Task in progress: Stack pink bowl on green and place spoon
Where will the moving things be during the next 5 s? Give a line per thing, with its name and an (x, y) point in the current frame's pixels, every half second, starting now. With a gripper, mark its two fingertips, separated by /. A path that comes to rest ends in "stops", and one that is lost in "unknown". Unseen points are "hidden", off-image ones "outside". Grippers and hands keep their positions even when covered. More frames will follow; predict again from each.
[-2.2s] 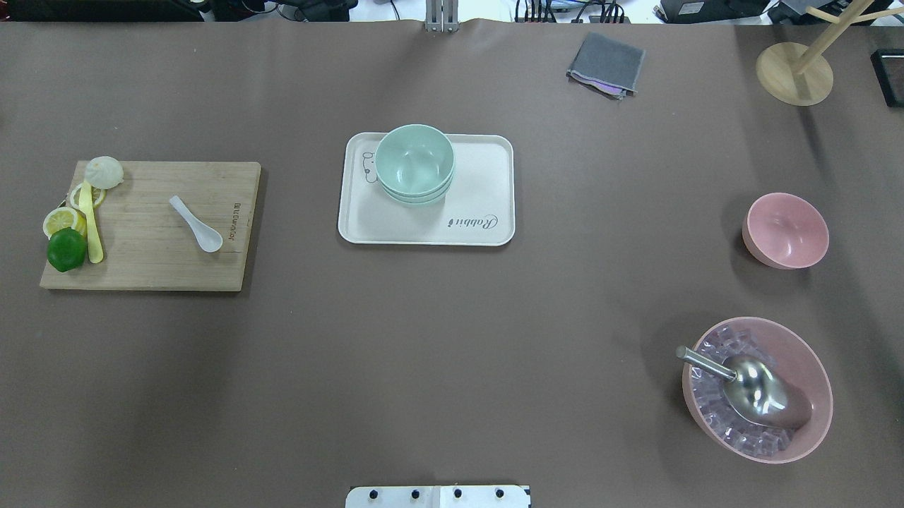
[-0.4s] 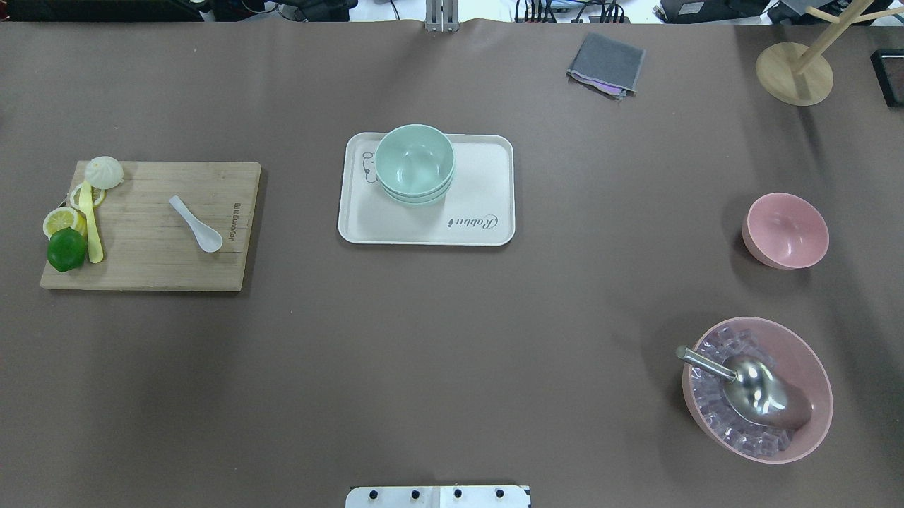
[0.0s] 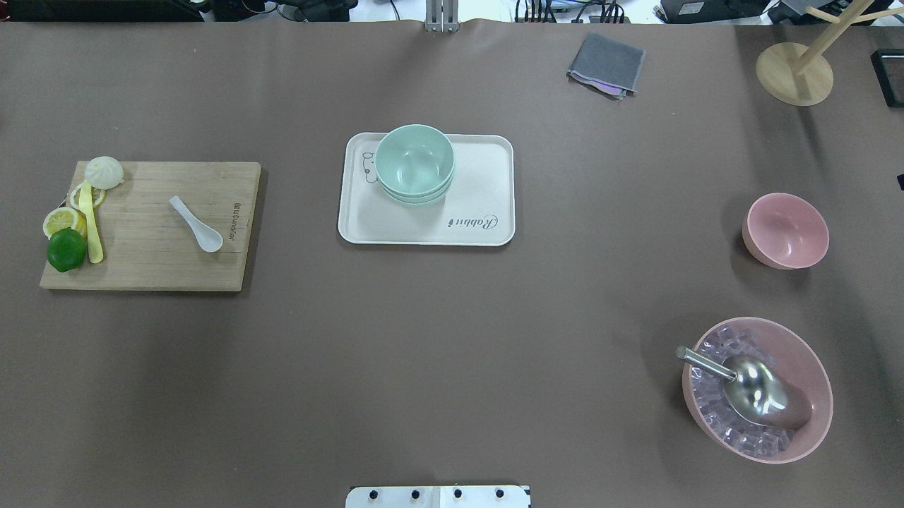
small pink bowl: (785, 231) (785, 231) (785, 231) (782, 231) (769, 220) (729, 192) (608, 156) (479, 137) (412, 133) (406, 146) (410, 152)
robot's right gripper: outside (859, 210)/outside (810, 226)/(852, 224) (806, 232)/(823, 232) (812, 229)/(814, 229) (766, 188)/(768, 188) (640, 147)/(642, 147) (512, 139)/(514, 139) (452, 142)/(454, 143) (442, 150)/(445, 151) (449, 159)/(452, 160)

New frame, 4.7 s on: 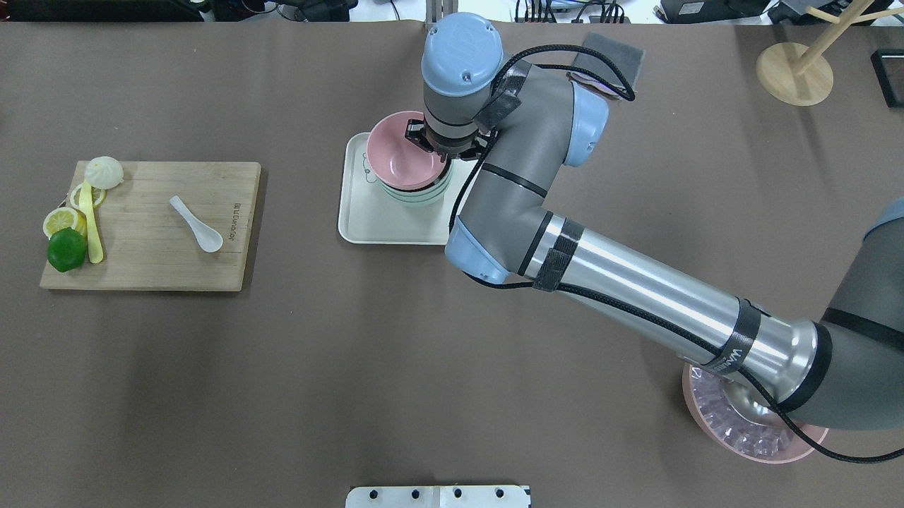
robot's left gripper: outside outside outside outside outside outside/(2, 139) (67, 177)/(120, 155) (128, 211)/(178, 188) (173, 208)/(214, 186) (176, 209)/(208, 192) (179, 212)/(208, 197)
robot's right gripper: (446, 155)/(449, 156) (450, 160)/(452, 161) (449, 161)/(454, 162) (439, 153)/(471, 160) (500, 133)/(552, 141) (619, 119)/(673, 118) (775, 119)/(831, 115) (895, 157)/outside outside stops

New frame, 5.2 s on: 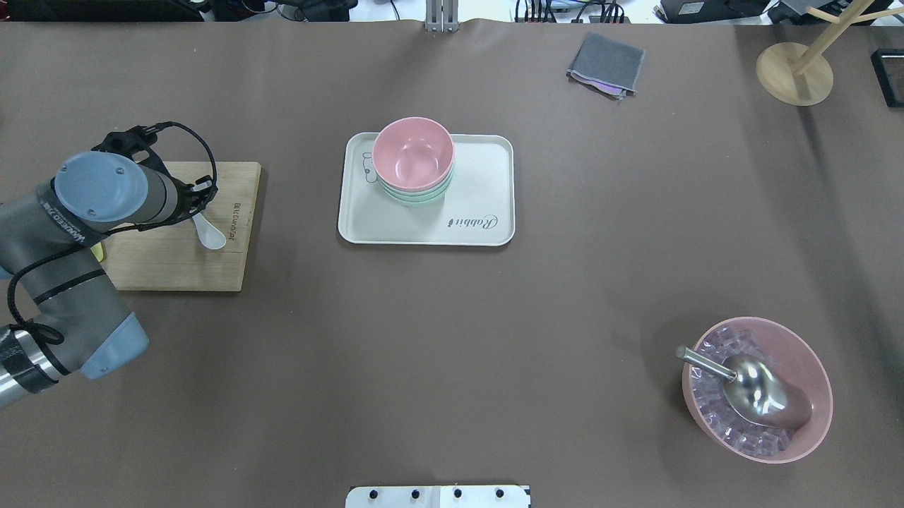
white soup spoon: (202, 224) (205, 226) (237, 209) (320, 158) (393, 134) (411, 148) (410, 150) (405, 148) stops
robot's left gripper: (186, 213)/(206, 202) (195, 208)/(203, 204) (227, 191)/(235, 187) (307, 143)/(315, 137) (379, 115)/(386, 109) (394, 134)/(401, 127) (393, 137)/(403, 129) (382, 146)/(421, 119) (308, 150)/(363, 143) (131, 118)/(190, 130) outside

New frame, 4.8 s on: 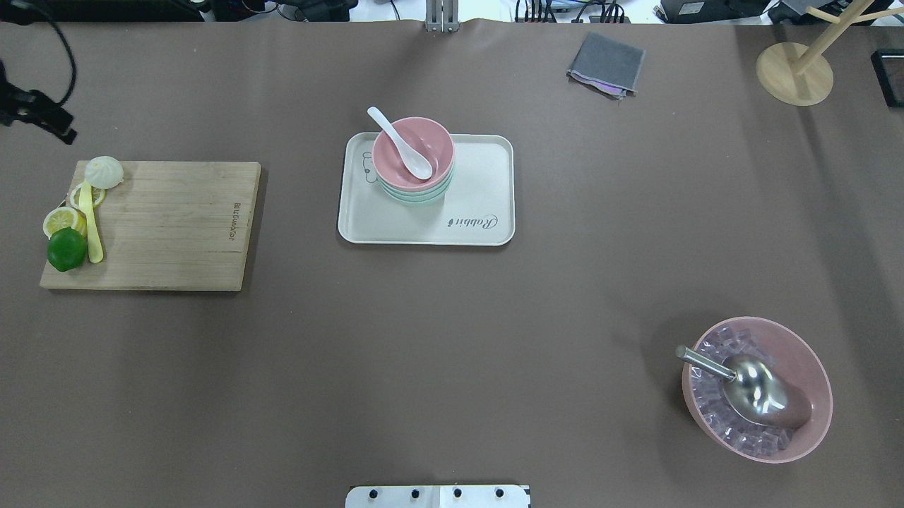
robot's left gripper: (13, 123)/(69, 140) outside outside outside outside outside outside outside outside stops

